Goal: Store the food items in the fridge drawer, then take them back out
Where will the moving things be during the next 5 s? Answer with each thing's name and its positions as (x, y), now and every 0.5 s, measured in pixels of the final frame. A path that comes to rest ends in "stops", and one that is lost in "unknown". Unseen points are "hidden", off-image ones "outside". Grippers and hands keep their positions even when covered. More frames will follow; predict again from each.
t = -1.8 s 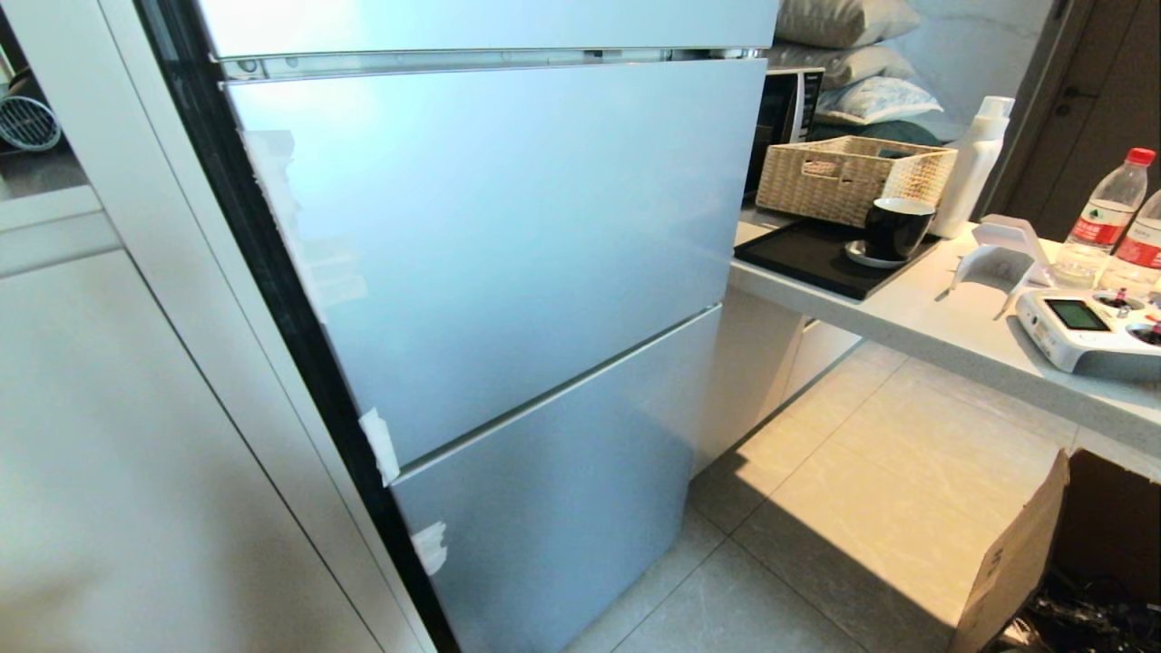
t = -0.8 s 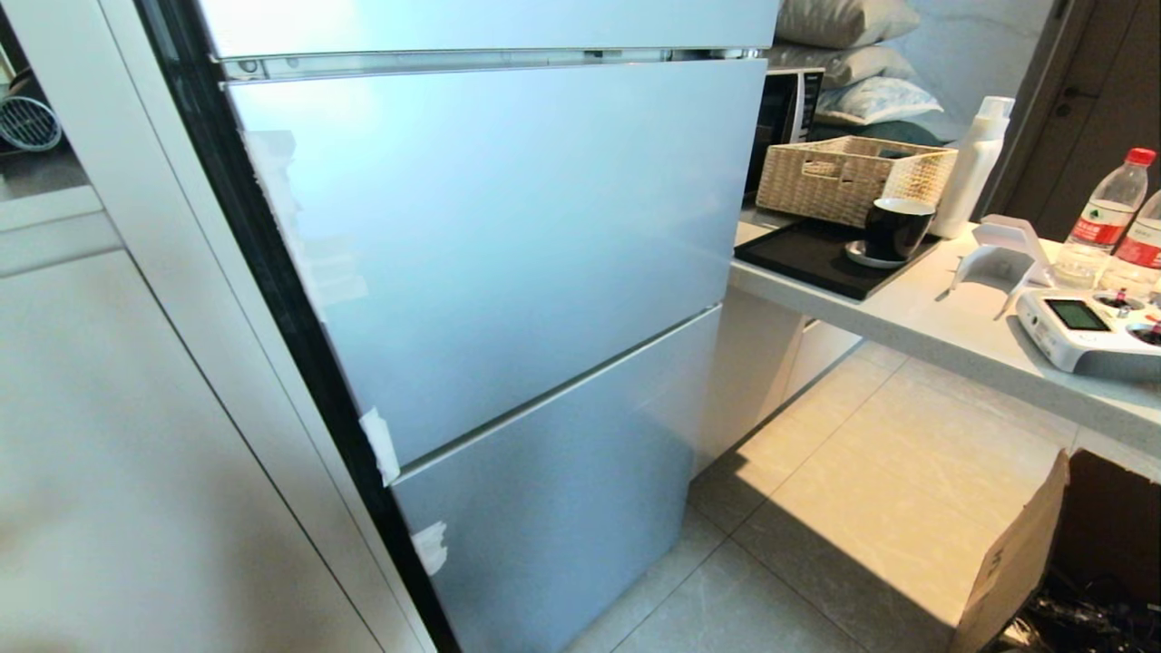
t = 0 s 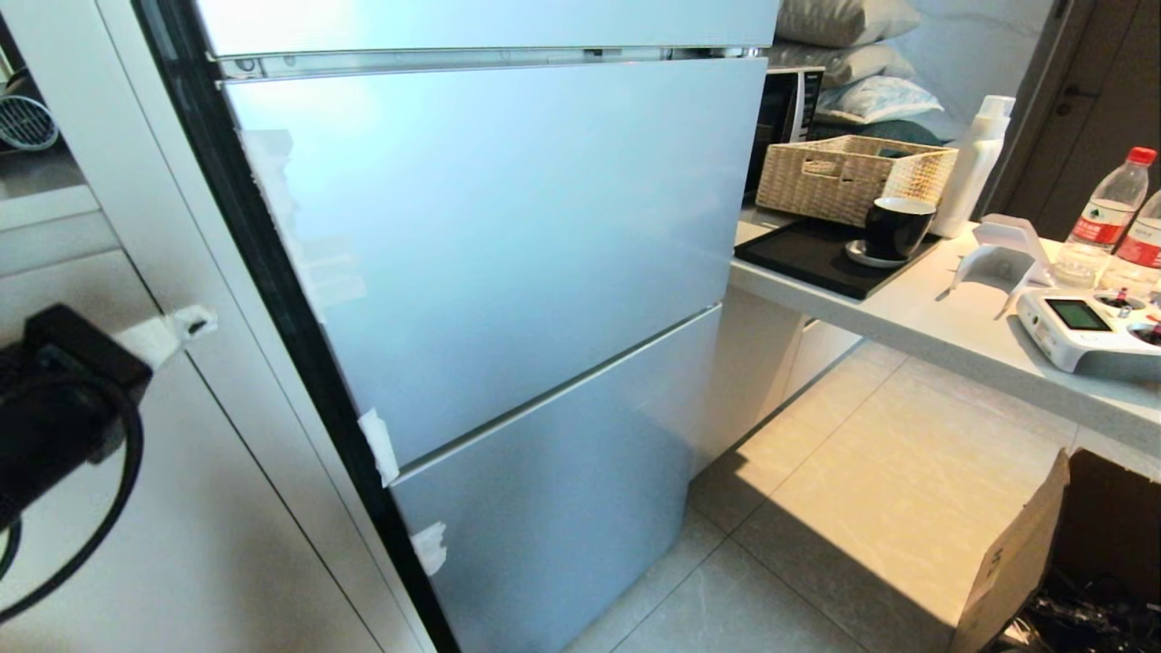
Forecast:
silver fridge door: (513, 243) (513, 243) (513, 243) (513, 243) (520, 246) (542, 257) (636, 284) (875, 319) (944, 274) (948, 257) (950, 253)
robot's left gripper: (154, 305) (206, 233) (256, 245) (269, 261) (284, 264) (312, 276) (420, 355) (319, 431) outside outside outside

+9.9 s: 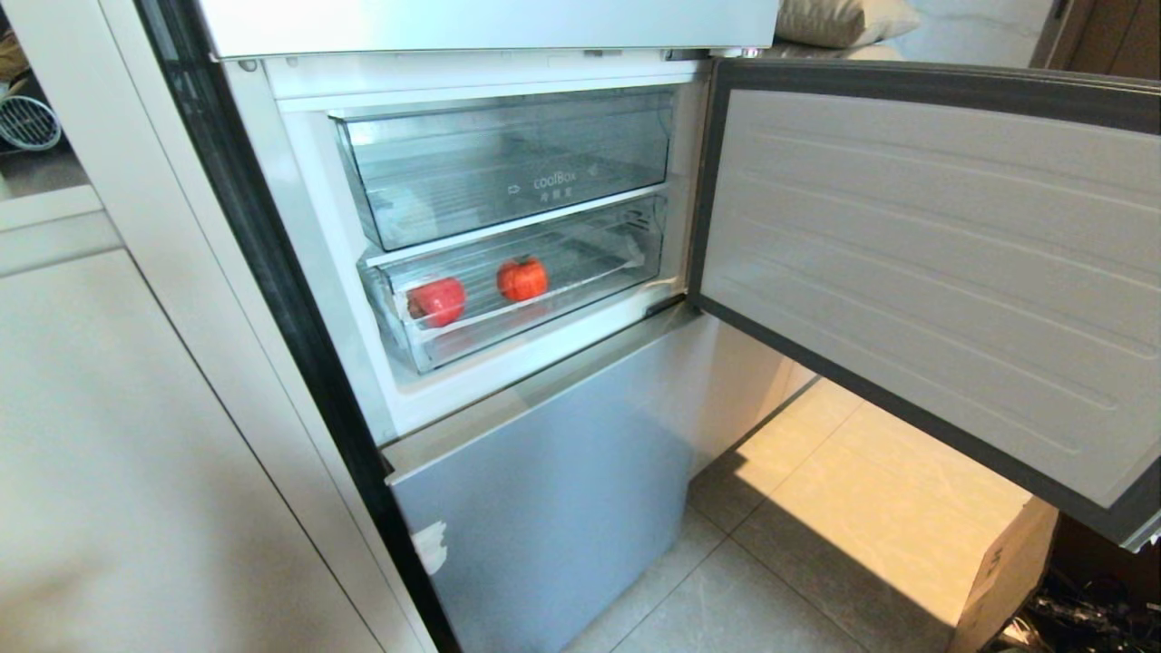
silver fridge door: (947, 259) (957, 261) (968, 263) (995, 263) (1073, 273) (1101, 290) (1113, 317) hidden hidden hidden hidden
clear plastic fridge drawer: (519, 283) (533, 282) (547, 280) (594, 278) (755, 280) (829, 287) (856, 290) (960, 311) (1019, 325) stops
red apple: (435, 301) (449, 300) (463, 299) (505, 294) (647, 286) (709, 288) (732, 290) (827, 302) (884, 310) stops
small orange pumpkin: (522, 279) (535, 278) (547, 277) (588, 276) (729, 280) (793, 287) (816, 290) (922, 310) (986, 323) stops

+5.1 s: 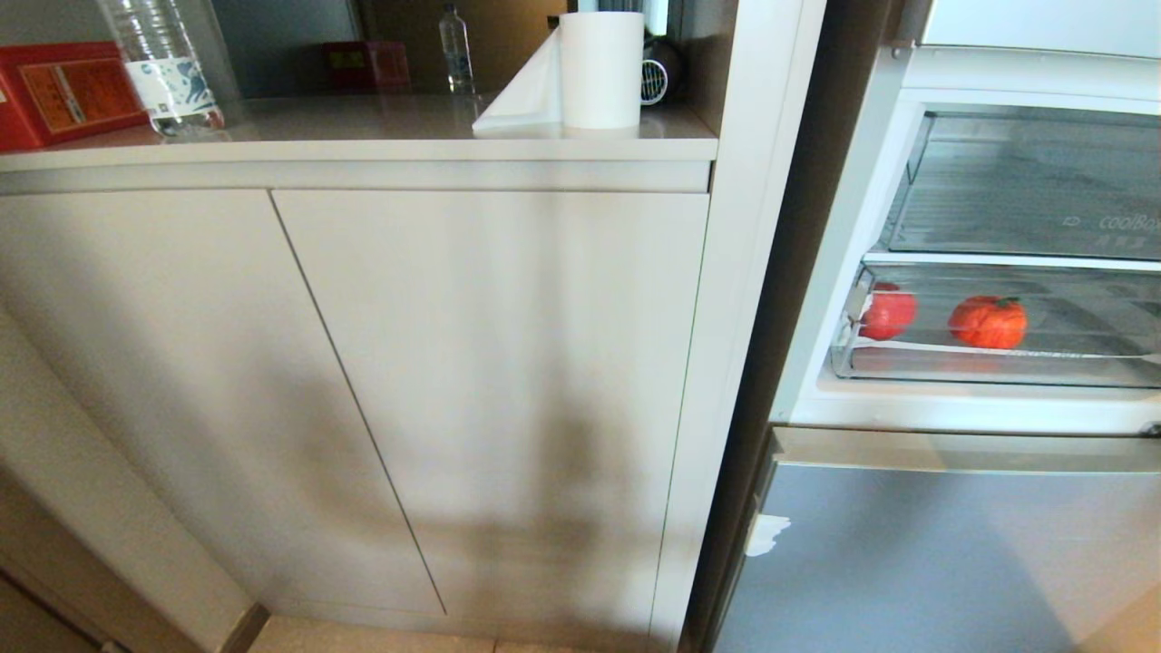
robot's right gripper: outside outside outside outside (1012, 443) (908, 352) (902, 326) (892, 316) (889, 308) (880, 304) (865, 304)

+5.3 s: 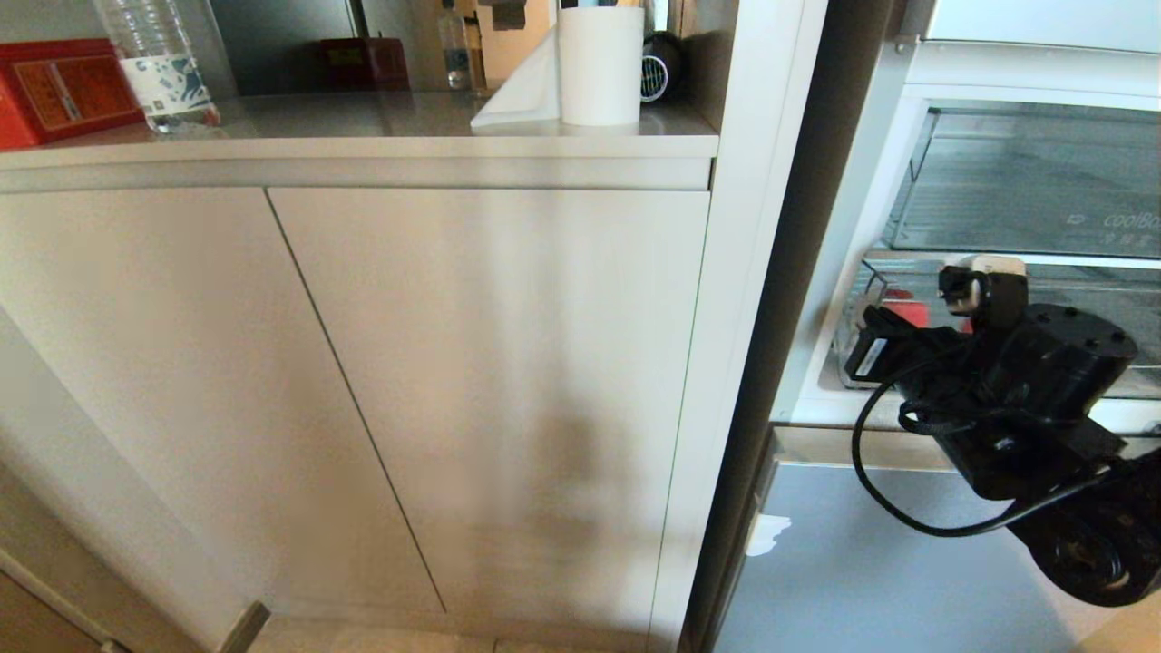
clear plastic fridge drawer: (1023, 330) (1030, 350) (1037, 369) (1047, 394) (1052, 406) (1052, 406) (1052, 406) (1052, 407) (1053, 407) (1054, 408) (1061, 426)
red apple: (898, 317) (918, 339) (939, 360) (963, 389) (974, 408) (972, 408) (970, 408) (971, 408) (972, 409) (974, 410) (995, 435)
small orange pumpkin: (1001, 330) (1032, 353) (1063, 376) (1101, 409) (1119, 426) (1117, 426) (1116, 426) (1116, 427) (1117, 427) (1119, 428) (1142, 453)
robot's right gripper: (873, 313) (901, 330) (948, 366) (1014, 416) (1086, 455) outside outside (1108, 238) (997, 292) (1041, 337) (1103, 373)

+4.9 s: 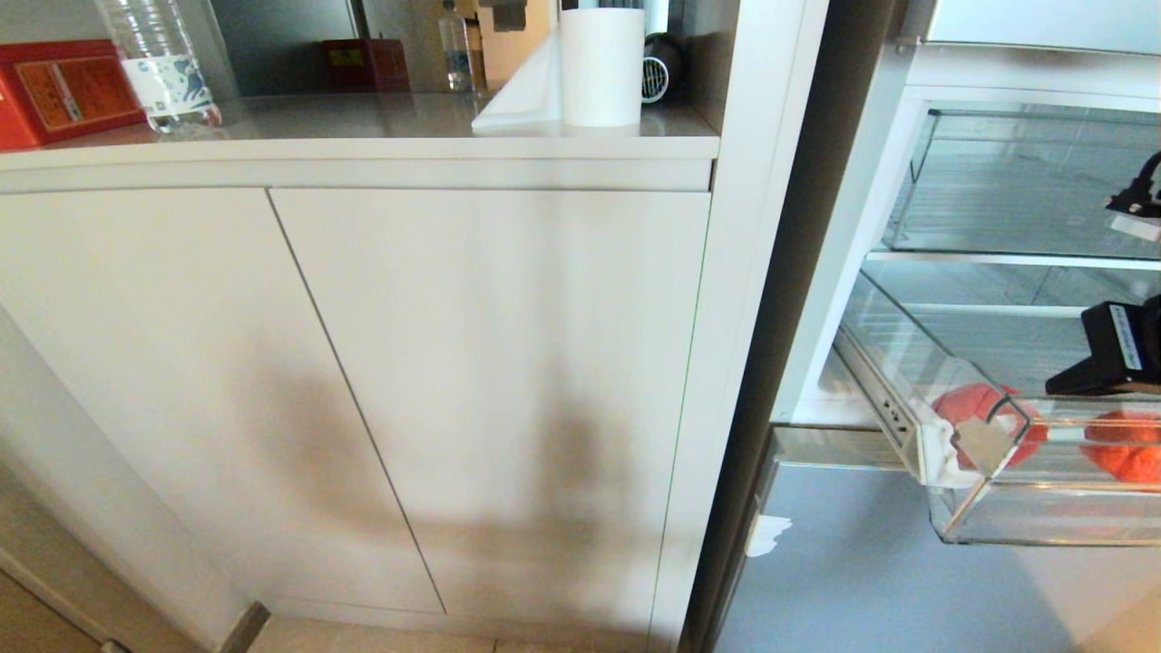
clear plastic fridge drawer: (1059, 421) (1067, 439) (1068, 444) (1073, 452) stops
red apple: (989, 428) (1011, 454) (1016, 461) (1022, 470) stops
small orange pumpkin: (1137, 446) (1152, 472) (1156, 479) (1159, 489) stops
robot's right gripper: (1077, 366) outside outside outside (1139, 378) (1094, 358) (1061, 401) (1074, 436) (1058, 447) (1039, 449) (1035, 450)

